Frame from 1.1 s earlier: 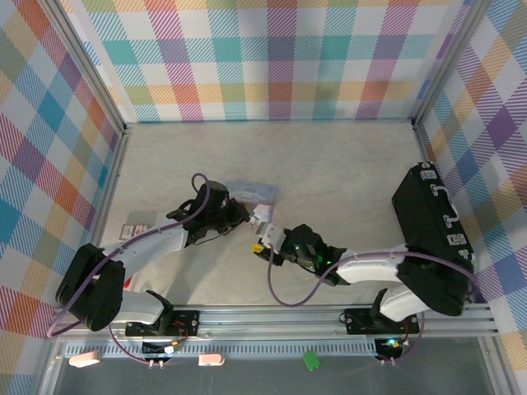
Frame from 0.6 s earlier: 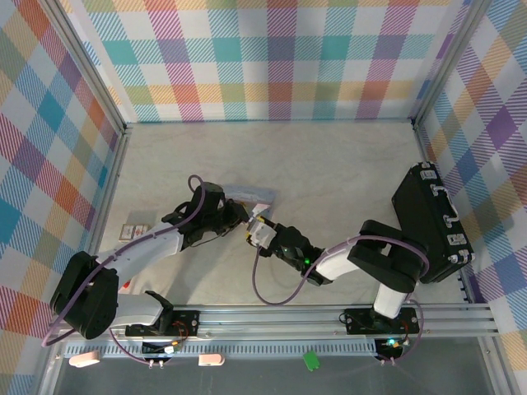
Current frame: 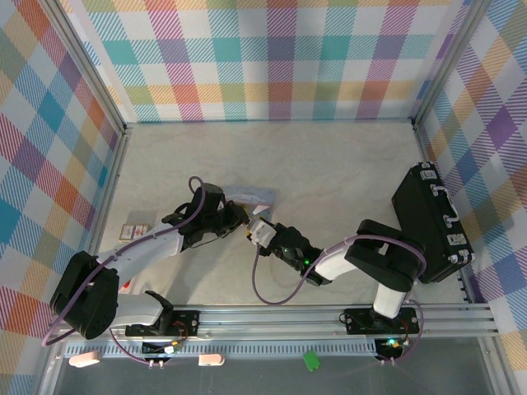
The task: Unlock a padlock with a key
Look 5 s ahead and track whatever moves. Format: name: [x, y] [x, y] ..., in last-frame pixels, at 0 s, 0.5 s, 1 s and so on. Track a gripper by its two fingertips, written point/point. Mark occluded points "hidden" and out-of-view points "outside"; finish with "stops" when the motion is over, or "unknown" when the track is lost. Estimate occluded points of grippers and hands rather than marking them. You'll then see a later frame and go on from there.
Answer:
blue and pink tin box: [248, 207] [248, 207] [253, 204] [258, 203] [262, 203] [271, 198] stops
small metal padlock: [246, 222] [246, 222] [253, 221] [250, 220] [249, 220] [259, 216] [270, 209] [270, 210] [269, 211] [268, 213] [274, 212]
small key with keychain: [249, 228] hidden [255, 226] [255, 227] [256, 228] [266, 223] [277, 220] [276, 220] [273, 220] [270, 221] hidden
robot's left gripper: [245, 214]/[247, 213] [246, 213]/[247, 212] [251, 212]/[252, 211] [251, 218]/[259, 214] [228, 205]/[240, 201] [233, 189]/[247, 186] [231, 189]/[244, 187] [230, 190]/[243, 187] [231, 195]/[244, 191] [229, 197]/[241, 193] [228, 198]/[240, 194]
robot's right gripper: [251, 224]/[255, 218] [252, 222]/[253, 221] [254, 223]/[254, 222] [256, 229]/[256, 229] [259, 230]/[260, 230] [270, 227]/[270, 227] [279, 224]/[280, 223] [284, 231]/[292, 230] [280, 220]/[289, 217] [273, 223]/[283, 217] [278, 221]/[280, 219]

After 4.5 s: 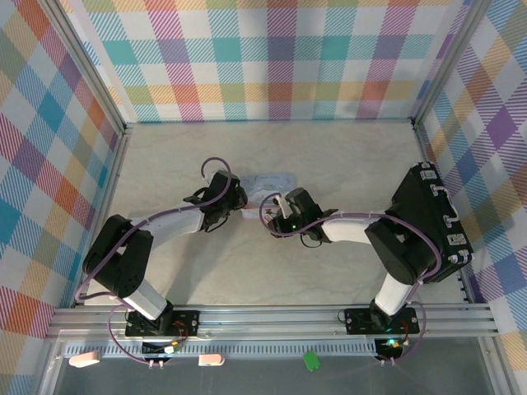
small metal padlock: [268, 213] [274, 211] [280, 210] hidden [289, 202] stops
small key with keychain: [270, 221] hidden hidden hidden [293, 211] [296, 212] [309, 217] [318, 230] stops
robot's left gripper: [229, 197]/[241, 193] [228, 198]/[240, 194] [240, 205]/[250, 201] [257, 210]/[266, 206] [257, 210]/[266, 206] [256, 211]/[265, 206] [236, 205]/[252, 204] [193, 216]/[213, 218] [178, 217]/[201, 217] [154, 201]/[186, 196] [162, 192]/[191, 190]
robot's right gripper: [273, 223]/[283, 217] [278, 221]/[281, 219] [283, 220]/[286, 219] [292, 206]/[295, 207] [296, 199]/[298, 200] [299, 197]/[301, 198] [309, 205]/[312, 205] [317, 221]/[320, 221] [318, 227]/[331, 226] [331, 199]/[359, 193] [346, 205]/[374, 201]

